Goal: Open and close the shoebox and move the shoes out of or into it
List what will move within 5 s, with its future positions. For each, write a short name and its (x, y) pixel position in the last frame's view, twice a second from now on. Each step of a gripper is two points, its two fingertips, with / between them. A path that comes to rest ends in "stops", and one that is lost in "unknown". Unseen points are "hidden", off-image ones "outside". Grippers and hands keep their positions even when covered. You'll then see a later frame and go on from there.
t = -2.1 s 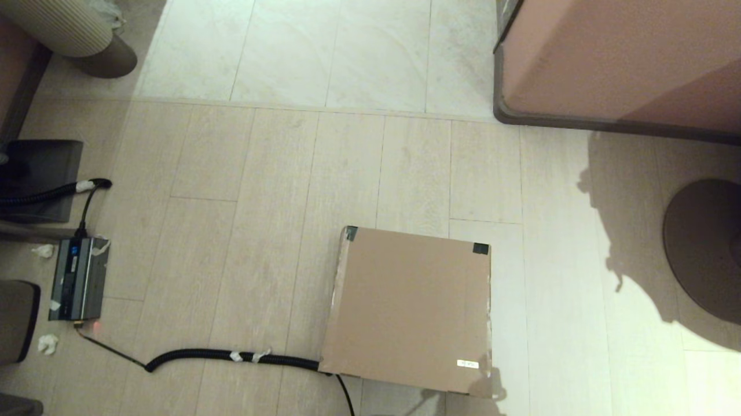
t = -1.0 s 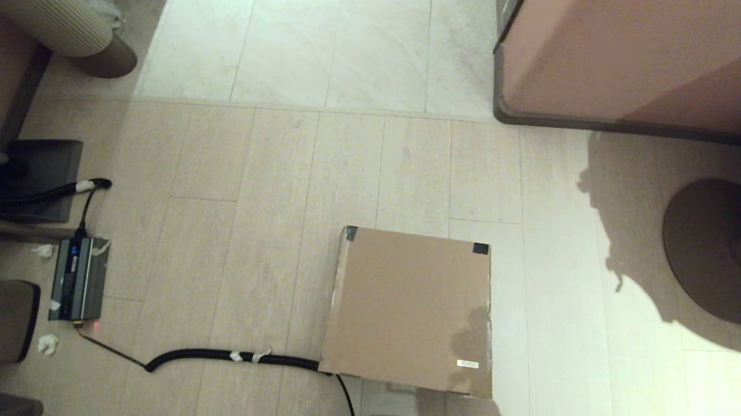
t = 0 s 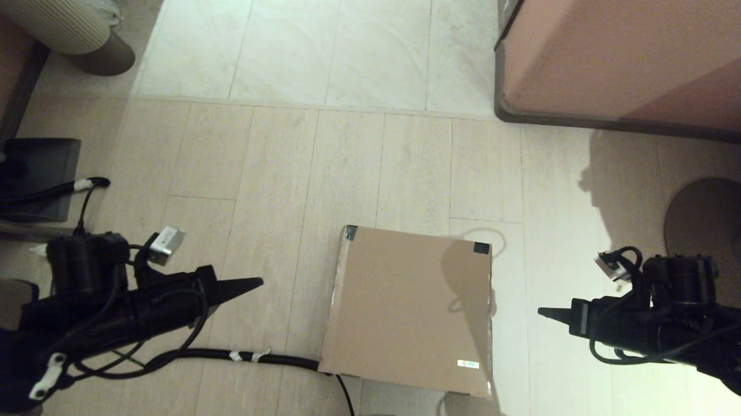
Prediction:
brown cardboard shoebox with hinged lid: (409, 310) (409, 310) (409, 310) (409, 310) (409, 310) (410, 309) (416, 309) (418, 312) (422, 313) (428, 314) (428, 314)
robot's left gripper: (253, 289)/(254, 289) (280, 286)/(281, 285) (303, 283)/(304, 283) (315, 276)/(316, 275) (324, 283)/(325, 283) (337, 286)/(338, 285) (345, 279)/(346, 279) (343, 284)/(344, 284) (344, 277)/(345, 276) (346, 270)/(347, 269) (349, 268)/(350, 267)
robot's right gripper: (540, 309)/(541, 309) (511, 320)/(512, 320) (494, 329)/(495, 330) (495, 329)/(496, 329) (491, 331)/(492, 331) (490, 329)/(491, 329) (489, 329)/(491, 329) (491, 328)/(492, 329) (499, 323)/(500, 324) (512, 329)/(513, 330) (522, 366)/(523, 367)

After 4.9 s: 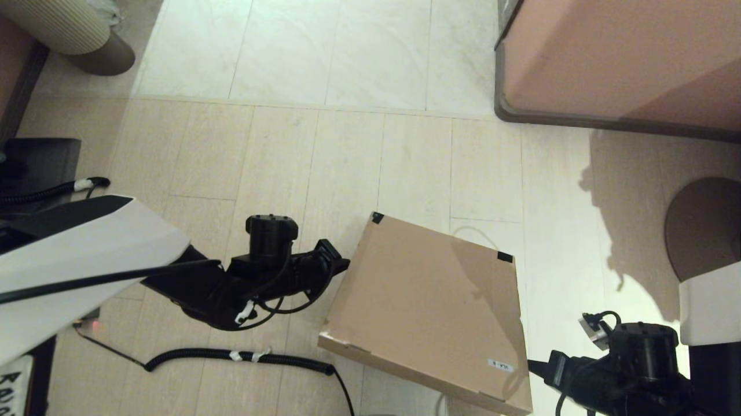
brown cardboard shoebox with hinged lid: (430, 314) (423, 310) (423, 306) (423, 306) (423, 306) (419, 306) (416, 305) (419, 298) (423, 292) (426, 288) (424, 281)
robot's left gripper: (348, 268)/(349, 267) (350, 267)/(351, 266) (340, 274)/(341, 274) (339, 282)/(340, 282) (341, 292)/(342, 292) (339, 300)/(340, 300) (338, 304)/(340, 303) (342, 289)/(344, 288) (344, 268)/(345, 267) (340, 254)/(341, 252) (315, 221)/(316, 220)
robot's right gripper: (521, 362)/(522, 363) (523, 377)/(524, 378) (523, 368)/(525, 368) (506, 363)/(507, 364) (494, 364)/(495, 364) (489, 360)/(490, 361) (484, 347)/(485, 347) (484, 325)/(485, 326) (490, 310)/(491, 311) (510, 298)/(510, 299) (517, 286)/(517, 287)

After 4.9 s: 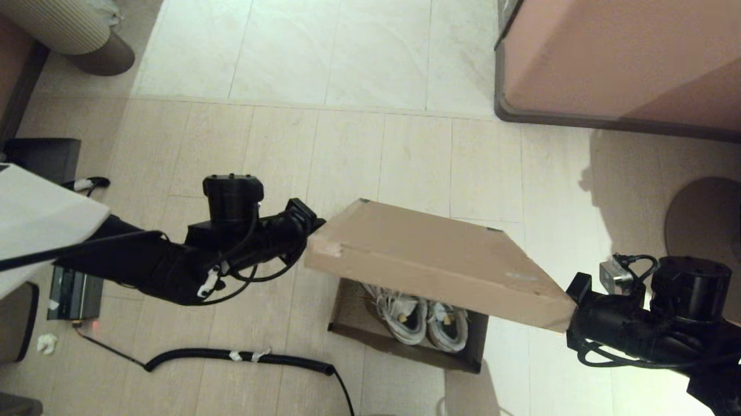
brown cardboard shoebox with hinged lid: (425, 284) (423, 273) (428, 239) (428, 212) (417, 234) (416, 231) (415, 228) (416, 226) (419, 223) stops
white sneaker: (389, 289) (388, 286) (387, 283) (387, 283) (387, 283) (388, 281) (388, 280) (390, 277) (392, 273) stops
white sneaker: (434, 294) (433, 288) (432, 285) (432, 285) (432, 285) (432, 282) (433, 279) (434, 276) (438, 272) stops
robot's left gripper: (324, 228)/(324, 227) (306, 221)/(306, 220) (329, 228)/(329, 227) (344, 207)/(345, 206) (313, 276)/(314, 275) (318, 276)/(319, 276) (336, 274)/(337, 274) (350, 252)/(351, 251) (342, 248)/(343, 247) (287, 241)/(288, 241) (267, 226)/(269, 225)
robot's right gripper: (516, 289)/(517, 291) (515, 267)/(516, 268) (525, 221)/(524, 222) (516, 197)/(516, 198) (524, 251)/(525, 251) (495, 271)/(497, 271) (480, 268)/(481, 268) (476, 248)/(477, 248) (498, 233)/(499, 233) (483, 255)/(485, 255) (439, 274)/(466, 276)

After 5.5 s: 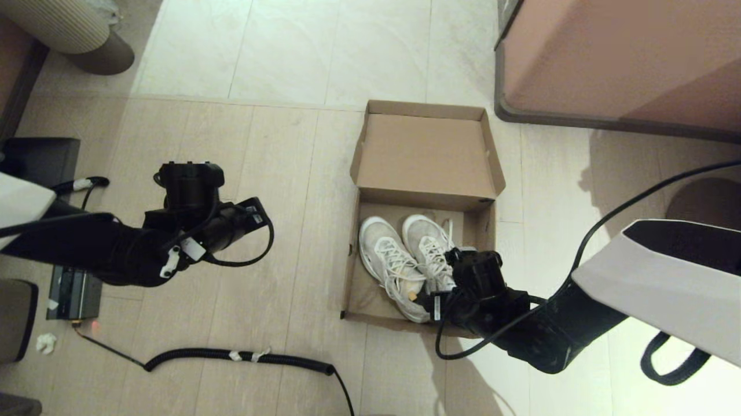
white sneaker: (395, 268) (398, 266) (401, 265) (409, 258) (429, 243) (518, 224) (558, 229) (535, 244) (528, 248) stops
white sneaker: (441, 268) (443, 268) (445, 268) (456, 265) (485, 256) (588, 246) (623, 253) (581, 266) (568, 270) stops
robot's left gripper: (253, 218)/(254, 217) (236, 215)/(238, 214) (233, 222)/(234, 221) (214, 208)/(215, 207) (202, 204)/(203, 203) (190, 241)/(192, 240) (187, 238)/(189, 237) (194, 243)/(195, 242) (194, 246)/(196, 246) (192, 248)/(194, 248) (183, 244)/(185, 243)
robot's right gripper: (419, 294)/(456, 293) (408, 285)/(446, 283) (418, 282)/(439, 281) (429, 275)/(441, 274) (447, 258)/(459, 259) (564, 232)/(577, 235) (601, 240)/(613, 244) (561, 259)/(570, 262) (546, 274)/(563, 279) (541, 282)/(576, 292) (544, 280)/(587, 293)

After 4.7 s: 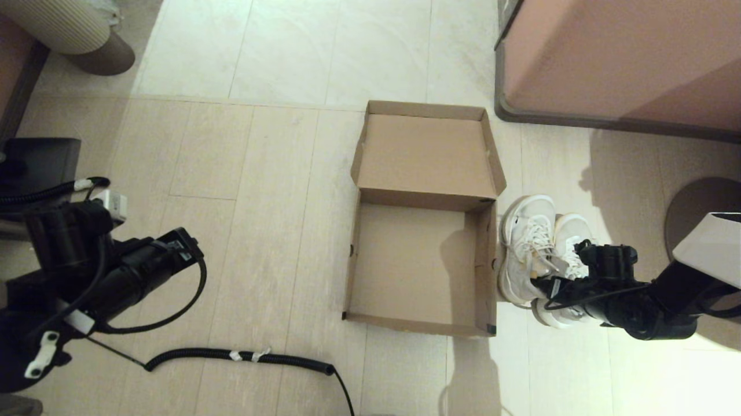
robot's left gripper: (189, 247)/(190, 246) (180, 240)/(181, 240) (170, 247)/(172, 246) (130, 299)/(132, 298) (100, 331)/(103, 330) (124, 308)/(126, 307) (161, 285)/(163, 284) (175, 290)/(177, 289) (177, 297)/(178, 297) (177, 304)/(178, 304) (176, 305)/(177, 305)
robot's right gripper: (539, 282)/(578, 294) (550, 273)/(596, 287) (580, 273)/(611, 282) (653, 293)/(655, 294) (695, 333)/(698, 334) (625, 299)/(627, 300) (575, 276)/(584, 279) (553, 269)/(585, 282) (537, 262)/(573, 278) (535, 263)/(571, 281) (544, 262)/(562, 271)

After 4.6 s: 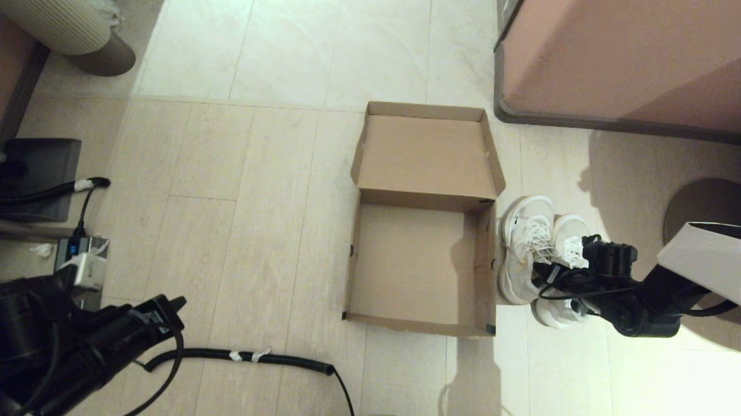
white sneaker: (529, 250) (537, 254) (546, 258) (559, 244) (528, 222) (453, 225) (423, 233) (397, 242) (399, 250) (400, 257) (399, 260)
white sneaker: (567, 270) (579, 277) (590, 284) (611, 274) (594, 252) (513, 245) (474, 250) (440, 256) (442, 261) (444, 265) (440, 268)
robot's left gripper: (176, 306)/(178, 305) (175, 305)/(177, 305) (166, 301)/(168, 301) (160, 318)/(162, 317) (171, 319)/(173, 318) (185, 302)/(186, 301) (182, 295)/(184, 294) (174, 315)/(176, 315) (169, 318)/(171, 317) stops
robot's right gripper: (535, 264)/(570, 281) (546, 262)/(562, 270) (565, 272)/(575, 277) (591, 254)/(602, 259) (567, 229)/(578, 233) (487, 231)/(498, 233) (435, 252)/(445, 253) (419, 257)/(427, 257) (420, 268)/(428, 268) (424, 269)/(432, 269) (415, 269)/(441, 269)

